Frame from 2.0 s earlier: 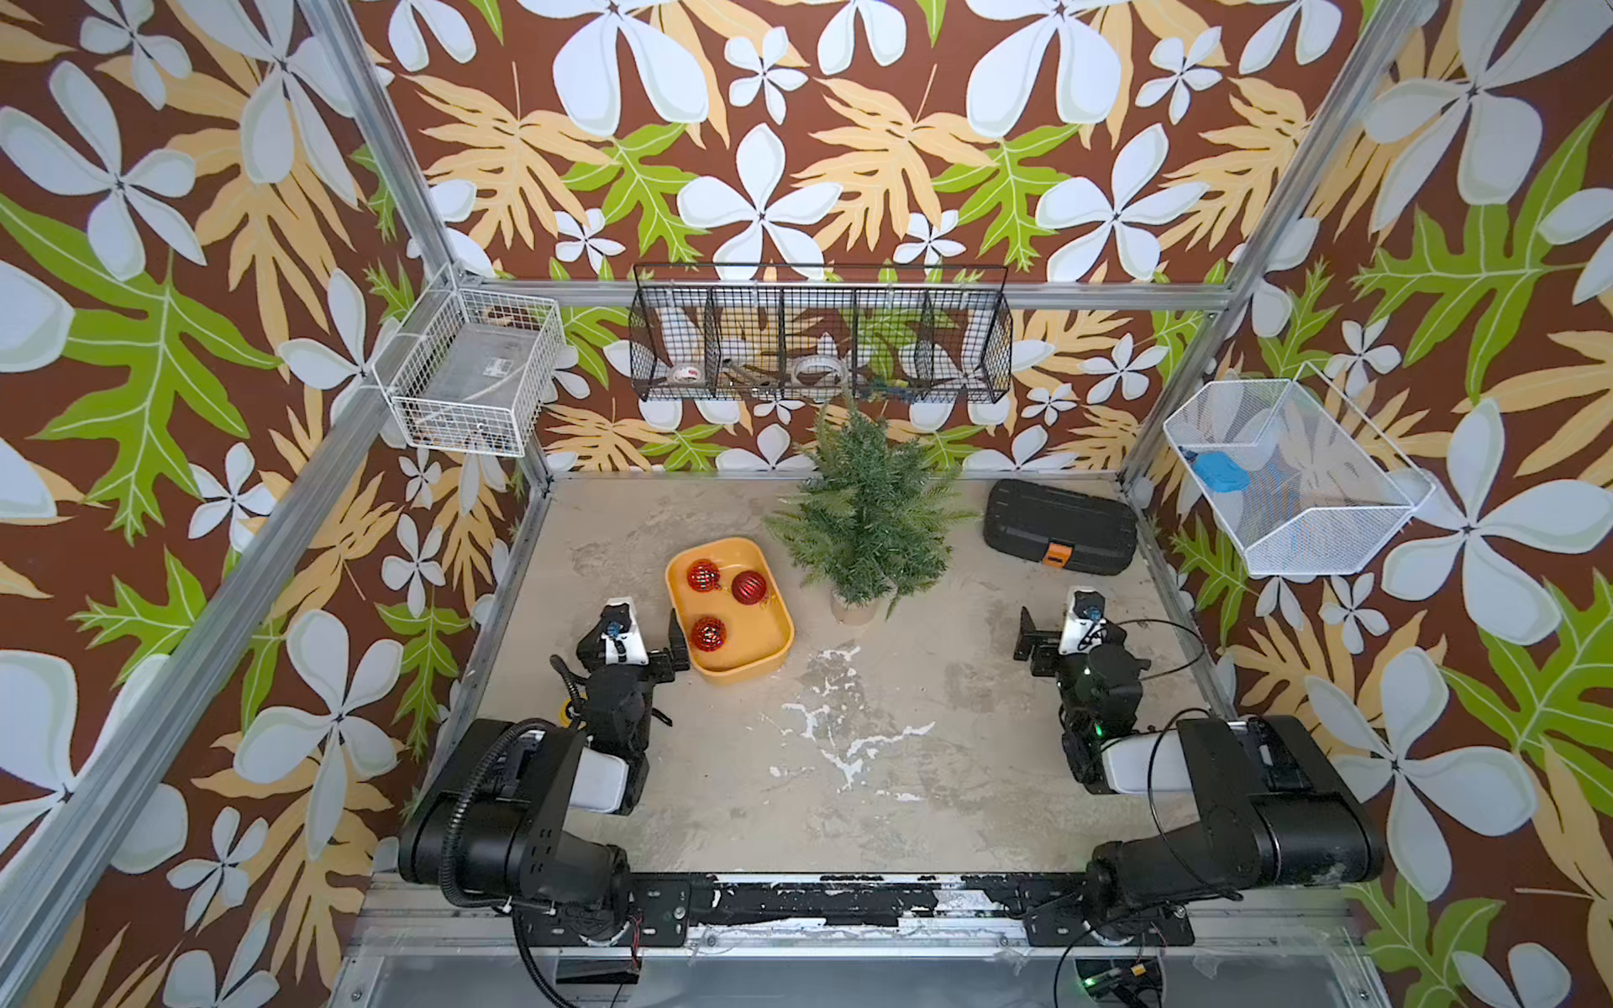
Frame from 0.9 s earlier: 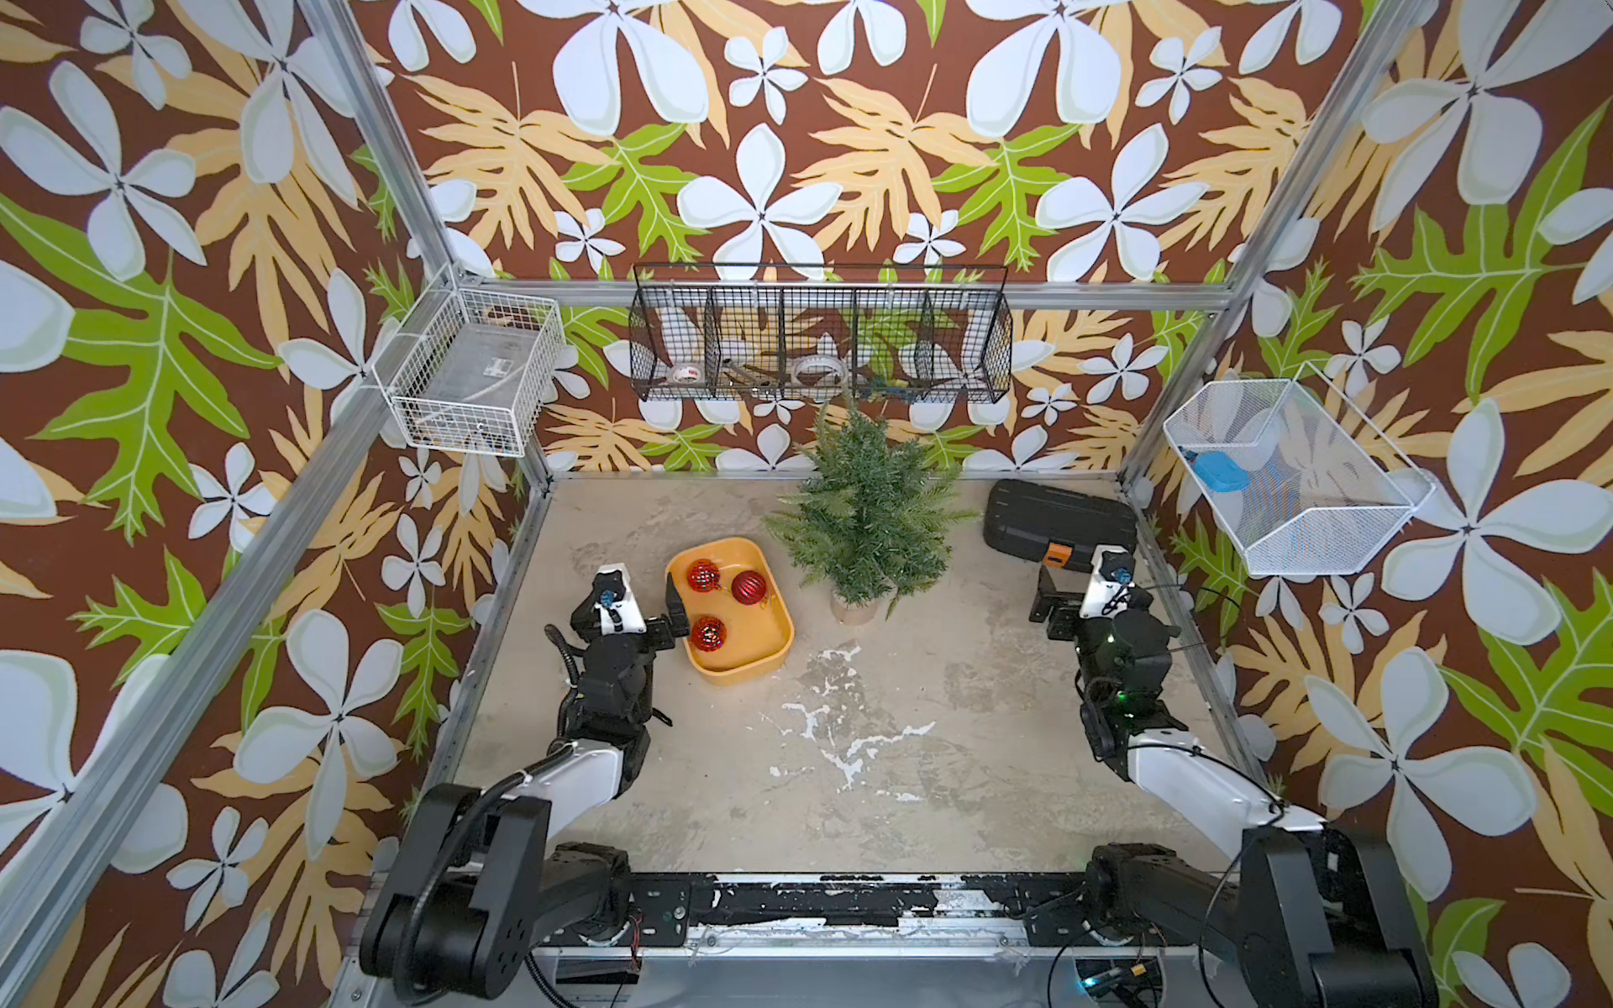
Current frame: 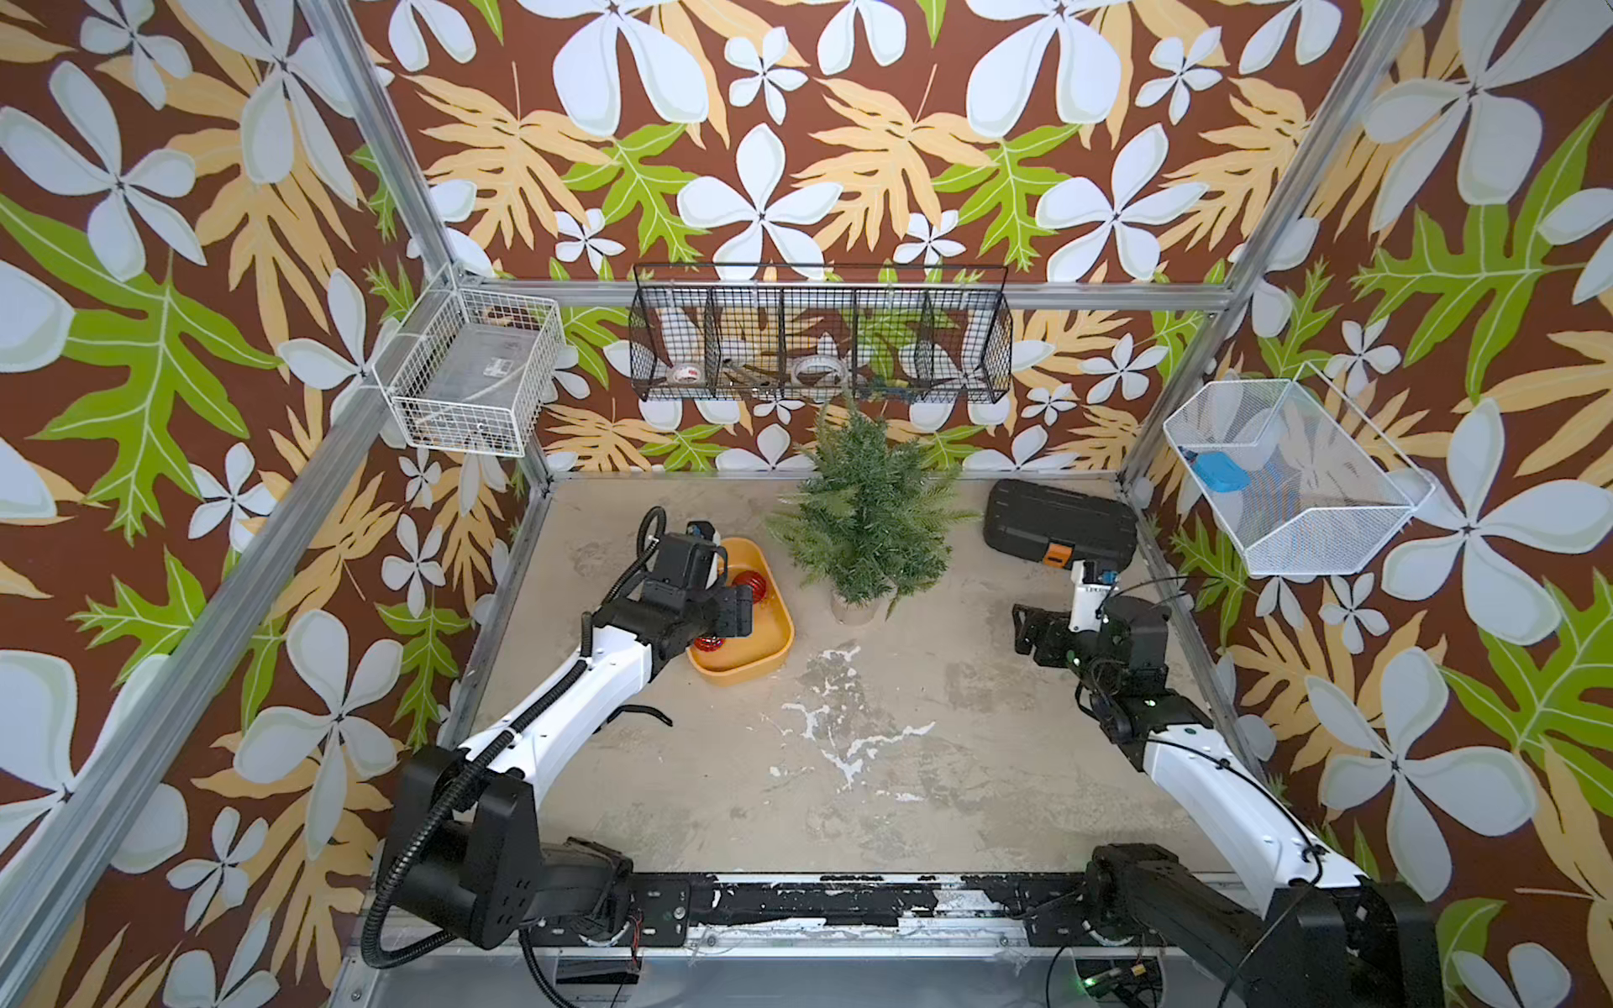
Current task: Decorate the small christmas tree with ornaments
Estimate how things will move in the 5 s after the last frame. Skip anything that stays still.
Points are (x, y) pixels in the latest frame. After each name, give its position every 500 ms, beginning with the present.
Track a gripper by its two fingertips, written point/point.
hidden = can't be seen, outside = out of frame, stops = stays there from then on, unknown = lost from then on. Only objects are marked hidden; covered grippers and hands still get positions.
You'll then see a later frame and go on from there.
red ornament with gold pattern: (708, 633) (708, 633) hidden hidden (705, 604) (701, 617) hidden (716, 615) hidden (754, 562) (786, 620)
robot's left gripper: (700, 603)/(751, 603) (696, 622)/(737, 623) (705, 636)/(745, 637) (714, 614)/(755, 616) (710, 589)/(748, 597) (692, 601)/(736, 610) (695, 624)/(735, 630) (704, 614)/(736, 619) (697, 589)/(732, 593) (751, 552)/(783, 566) (796, 595)/(807, 645)
robot's right gripper: (1015, 608)/(1069, 614) (1017, 607)/(1071, 614) (1017, 611)/(1071, 618) (1017, 614)/(1072, 621) (1016, 616)/(1069, 623) (1014, 616)/(1068, 624) (1012, 617)/(1065, 624) (1011, 616)/(1065, 624) (1012, 611)/(1065, 617) (1008, 566)/(1052, 563) (973, 586)/(989, 557)

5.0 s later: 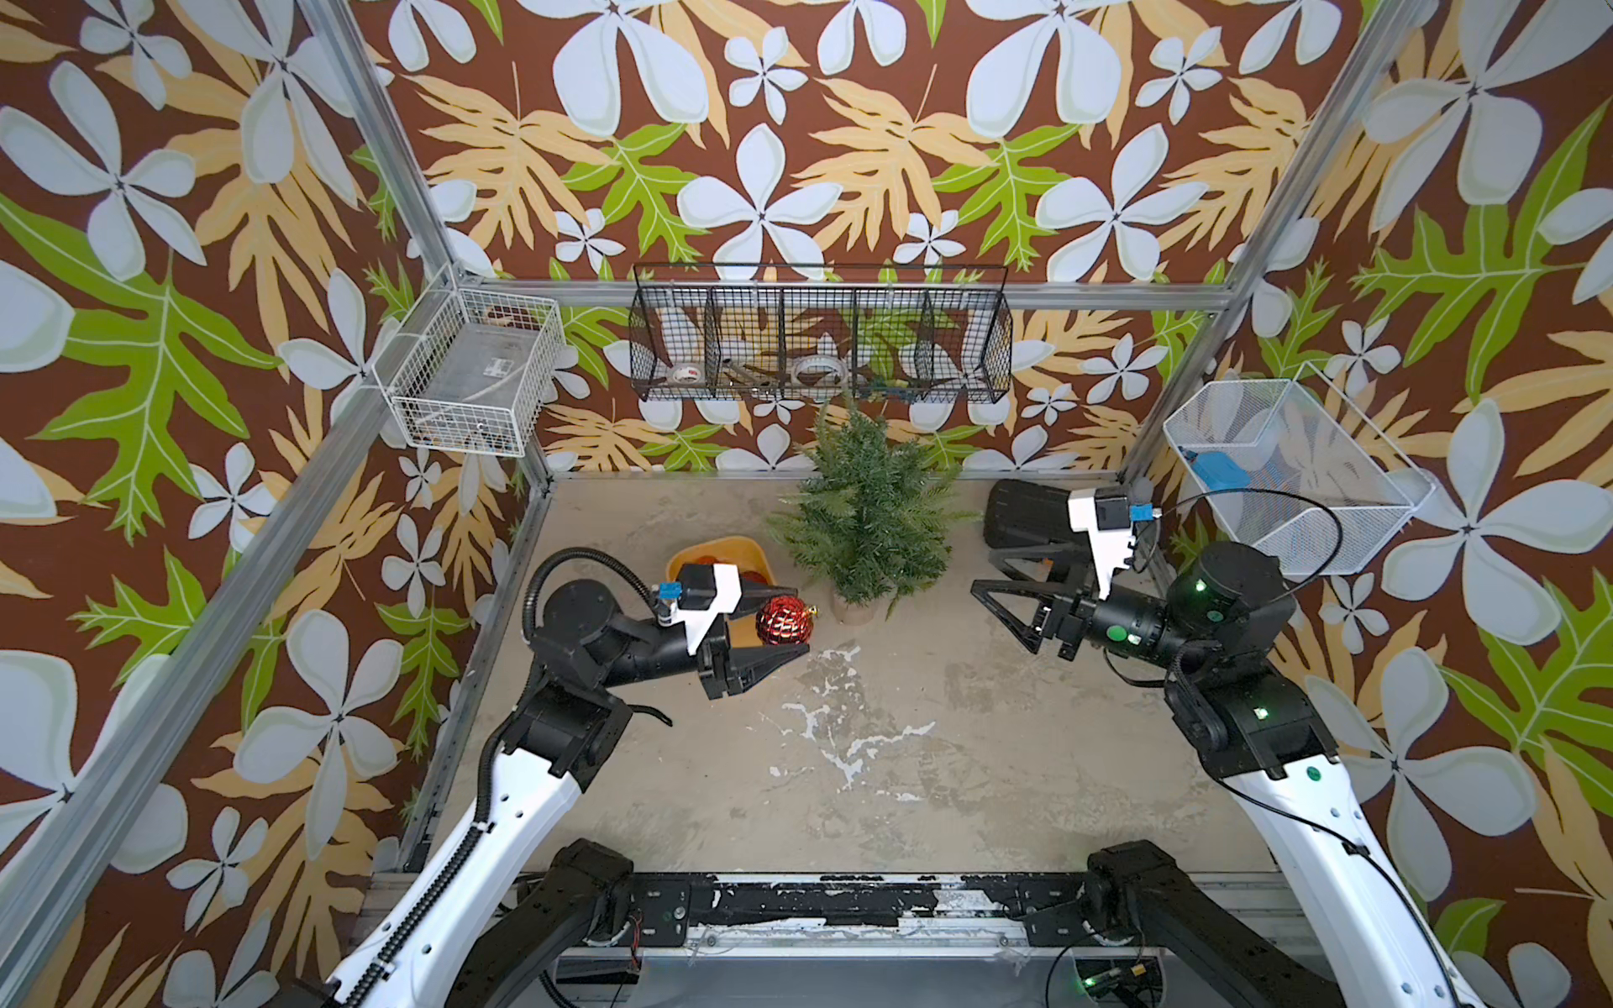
red ornament with gold pattern: (786, 620) (759, 670) (754, 678) (754, 665) (759, 656) (775, 636) (796, 599) (802, 562) (805, 542) (812, 542) (819, 542)
robot's left gripper: (796, 595)/(807, 644) (777, 631)/(782, 698) (773, 636)/(777, 705) (771, 623)/(779, 691) (772, 618)/(780, 686) (788, 609)/(800, 665) (804, 579)/(821, 625) (812, 530)/(833, 572) (811, 499)/(835, 541) (816, 501)/(839, 543) (822, 513)/(843, 557)
robot's right gripper: (973, 586)/(989, 557) (868, 722)/(864, 662) (801, 685)/(810, 626) (787, 695)/(793, 647) (800, 653)/(800, 649) (837, 604)/(838, 602) (850, 564)/(851, 562) (852, 526)/(854, 524) (854, 506)/(855, 504) (865, 500)/(867, 498) (873, 504)/(874, 501)

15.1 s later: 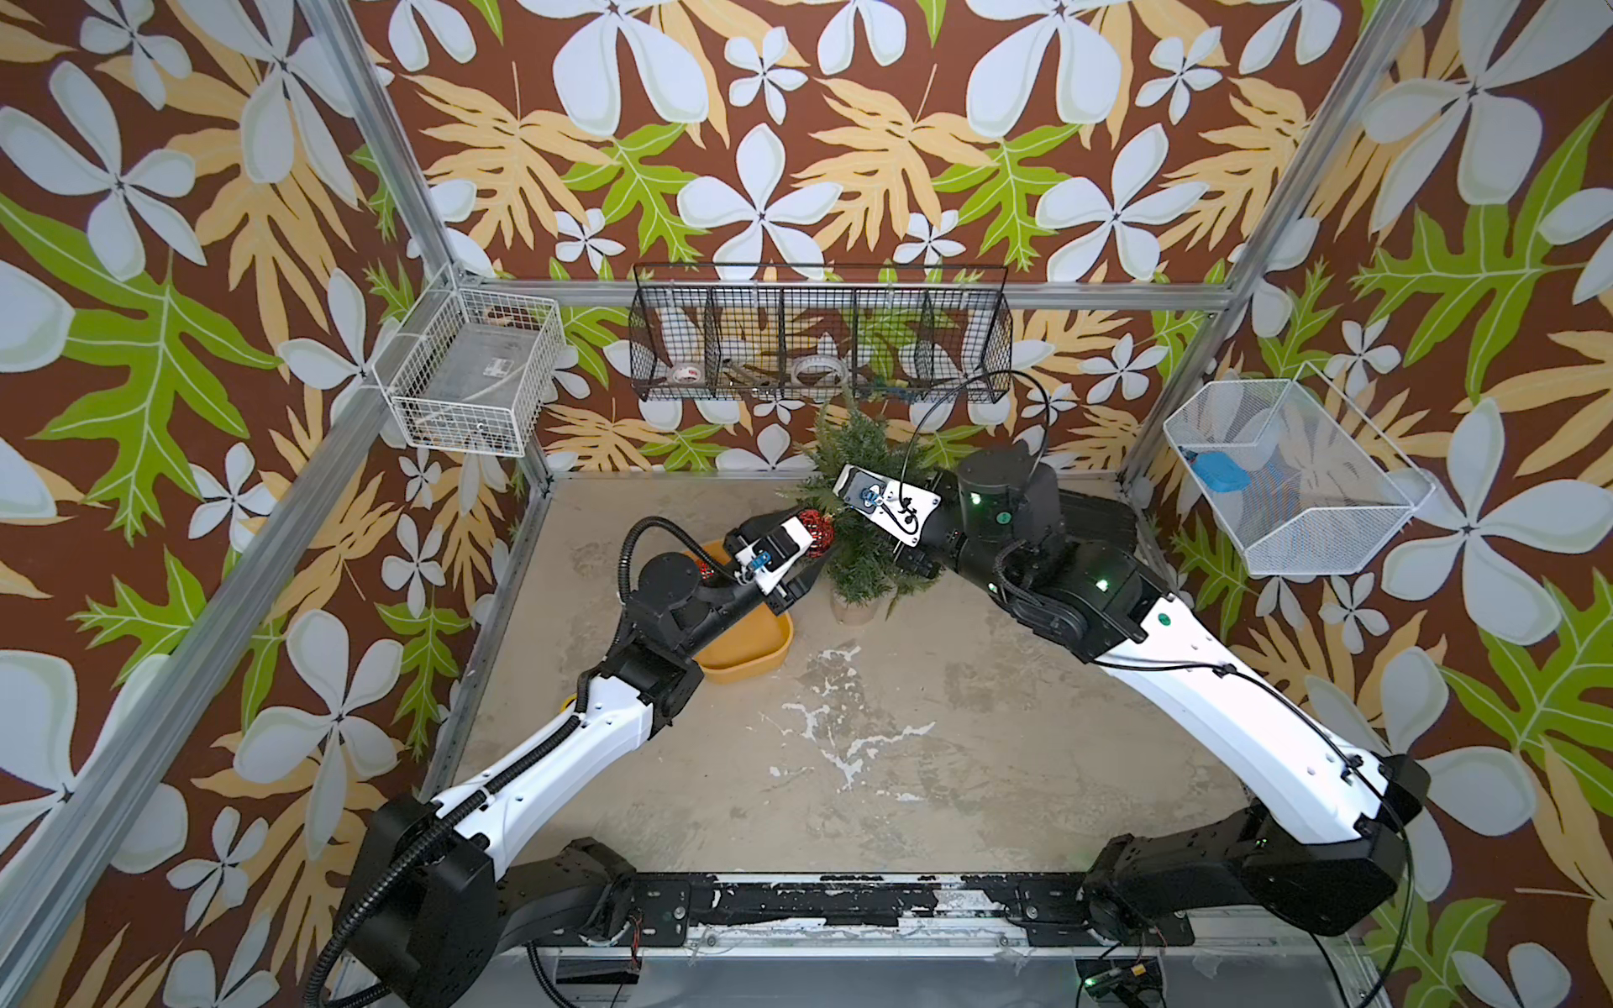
red ornament with gold pattern: (809, 529) (814, 547) (840, 550) (827, 557) (833, 557) stops
robot's left gripper: (805, 506)/(834, 543) (811, 521)/(838, 558) (812, 518)/(852, 578) (804, 519)/(849, 585) (756, 491)/(817, 542) (694, 503)/(745, 505) (722, 574)/(759, 571) (736, 583)/(776, 588) (735, 582)/(767, 588) (726, 561)/(758, 565) (701, 496)/(738, 496)
robot's right gripper: (869, 503)/(881, 481) (868, 512)/(891, 471) (871, 507)/(896, 465) (882, 498)/(910, 455) (965, 476)/(1014, 442) (1017, 501)/(1075, 484) (1008, 515)/(1062, 502) (1003, 521)/(1056, 506) (1000, 519)/(1053, 504) (1001, 514)/(1054, 498) (981, 526)/(1024, 500)

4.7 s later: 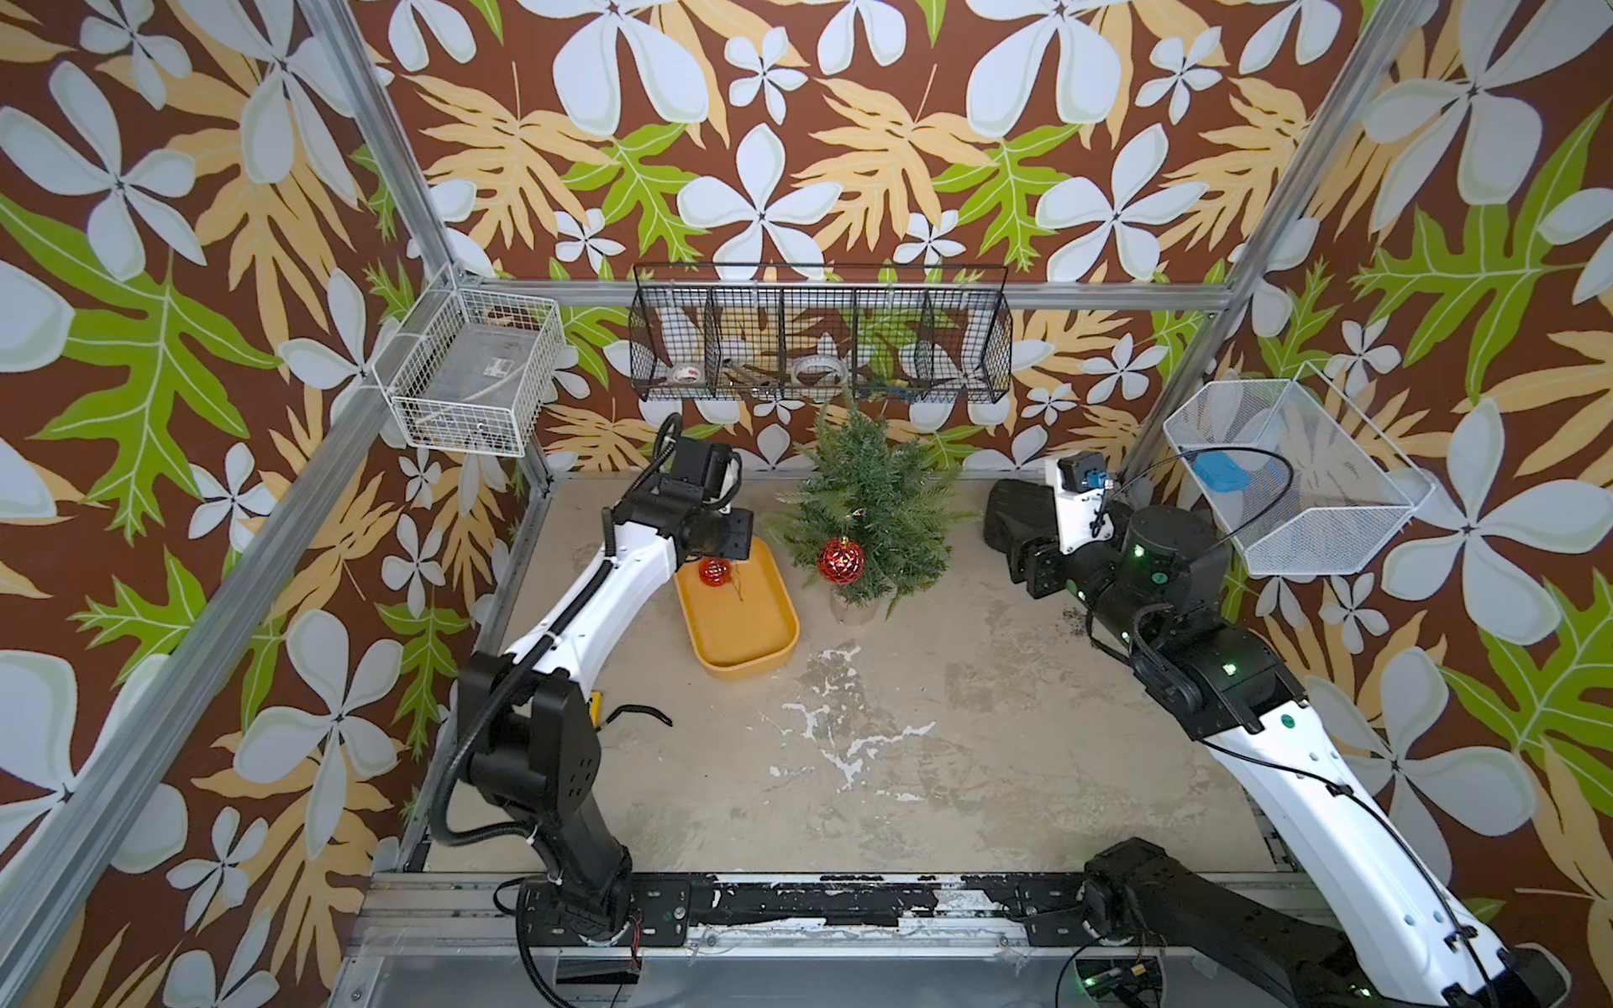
red striped ornament: hidden (736, 461) (734, 485) (730, 501) (726, 511) (721, 523) (719, 494) (729, 480) (726, 482) hidden hidden
robot's left gripper: (716, 533)/(750, 536) (710, 475)/(745, 476) (736, 462)/(747, 497) (733, 476)/(734, 521) (731, 482)/(731, 529) (721, 501)/(731, 536) (712, 479)/(726, 502) (724, 471)/(735, 479) (713, 483)/(720, 480) (729, 494)/(729, 483) (736, 500)/(725, 489)
robot's right gripper: (996, 516)/(1047, 498) (954, 555)/(987, 514) (877, 603)/(894, 540) (788, 587)/(802, 522) (767, 575)/(774, 547) (800, 535)/(801, 532) (792, 502)/(793, 499) (810, 471)/(812, 468) (793, 474)/(794, 471) stops

